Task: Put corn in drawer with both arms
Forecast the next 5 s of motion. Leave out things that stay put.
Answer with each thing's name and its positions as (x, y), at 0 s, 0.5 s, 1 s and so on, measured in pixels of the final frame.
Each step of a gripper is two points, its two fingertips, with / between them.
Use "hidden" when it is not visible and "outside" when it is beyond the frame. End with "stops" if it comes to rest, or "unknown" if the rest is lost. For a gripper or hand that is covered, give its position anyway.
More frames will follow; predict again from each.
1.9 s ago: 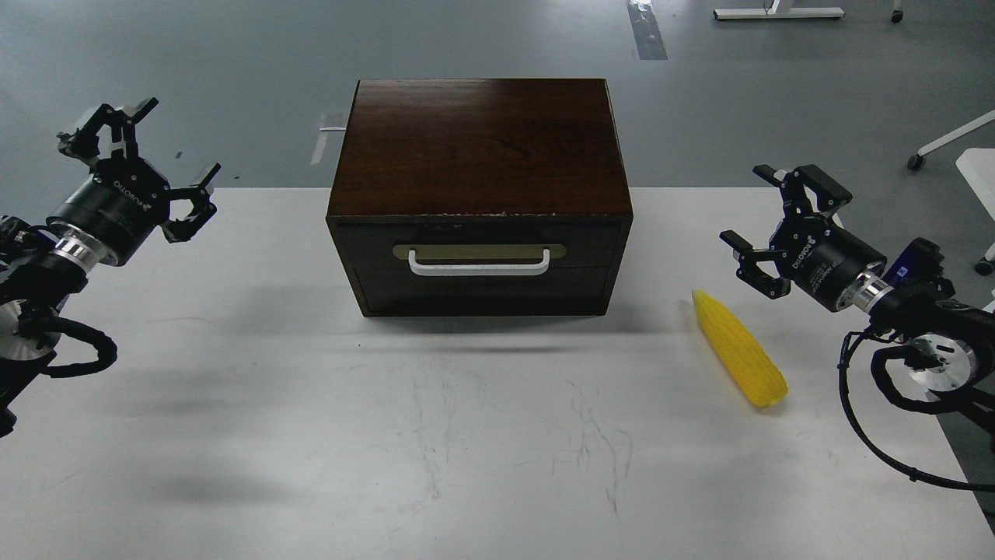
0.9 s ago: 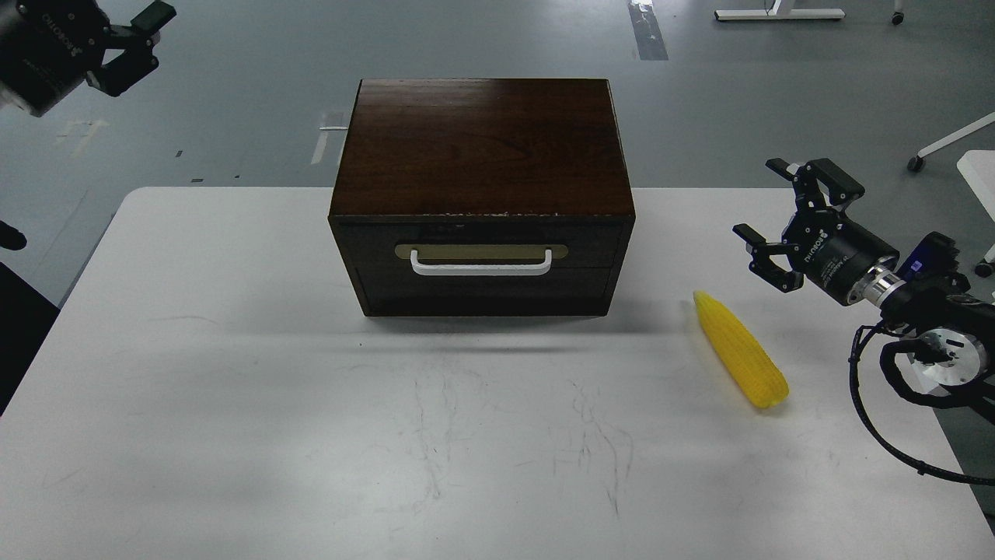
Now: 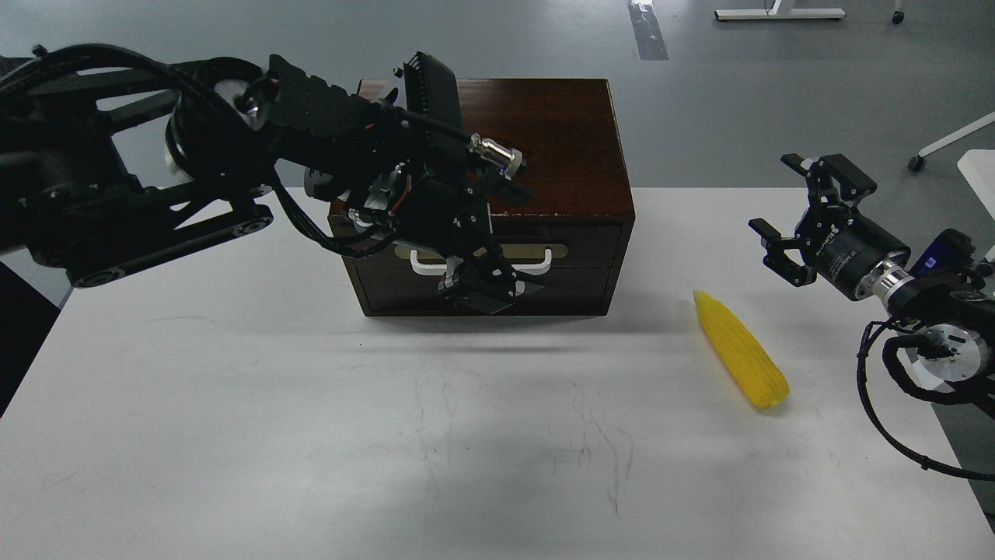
wooden drawer with white handle: (480, 222) (480, 222) (480, 222) (480, 222) (480, 222) (481, 225) (482, 231) (481, 255) (480, 277) (481, 284) (482, 286)
robot's left gripper: (534, 289)/(523, 209) (506, 318)/(505, 244) (490, 322)/(488, 251) (481, 328)/(478, 259) (471, 329)/(469, 261) (465, 333)/(463, 266) (474, 358)/(476, 288) (483, 402)/(493, 327) (468, 434)/(483, 355) (477, 436)/(494, 355) (533, 387)/(547, 297)

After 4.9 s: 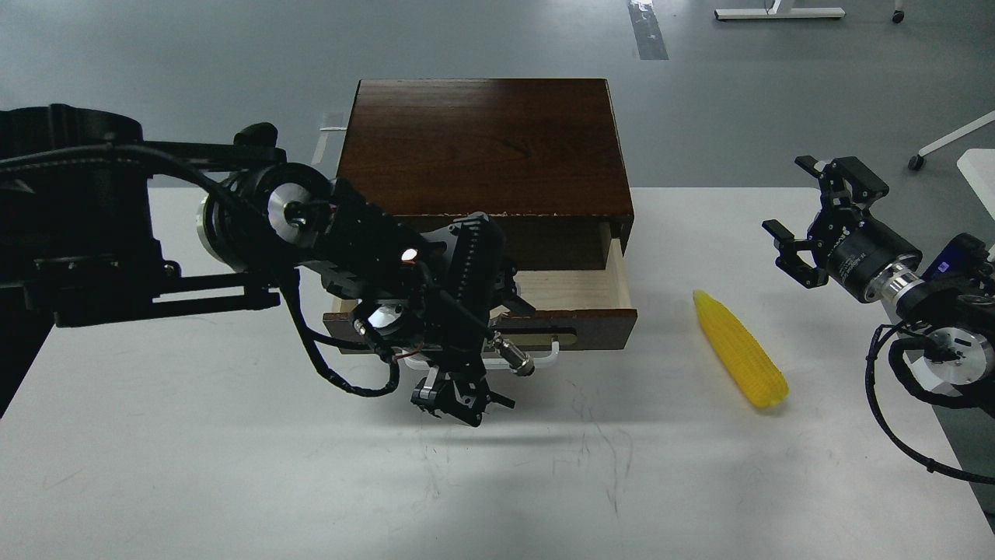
yellow corn cob: (742, 352) (742, 352) (742, 352) (742, 352) (742, 352) (742, 352) (742, 352) (734, 244) (675, 193) (569, 223) (469, 252)
robot's left gripper: (504, 398)/(522, 313) (669, 87)/(622, 101) outside/(285, 13) (188, 34)/(235, 106) (192, 48)/(240, 117) (190, 43)/(240, 113) (191, 43)/(241, 113) (189, 42)/(239, 112) (188, 38)/(239, 108) (185, 35)/(237, 105) (180, 29)/(233, 100)
robot's right gripper: (805, 162)/(773, 220) (813, 159)/(780, 219) (838, 155)/(807, 216) (779, 221)/(801, 259) (757, 307)/(800, 312) (735, 339)/(770, 336) (751, 358)/(752, 358) (752, 303)/(752, 303) (672, 96)/(672, 96) (521, 201)/(521, 201) (511, 251)/(511, 250)

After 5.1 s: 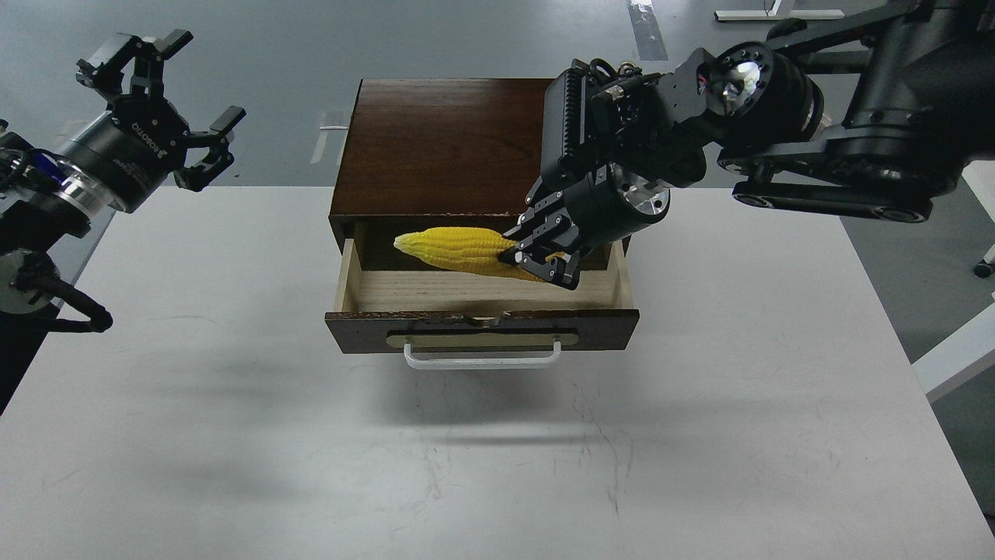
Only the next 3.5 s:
yellow corn cob: (476, 254) (492, 276) (504, 287) (515, 292) stops
robot's left gripper: (177, 27)/(231, 98) (171, 21)/(227, 93) (170, 20)/(226, 92) (166, 16)/(223, 88) (163, 14)/(221, 86) (164, 12)/(222, 85) (171, 20)/(228, 91) (193, 47)/(246, 115)
robot's right gripper: (517, 251)/(517, 249) (519, 282)/(521, 260) (532, 305)/(536, 270) (533, 306)/(537, 264) (523, 283)/(529, 237) (455, 112)/(503, 64) outside/(653, 23) (725, 89)/(701, 148)

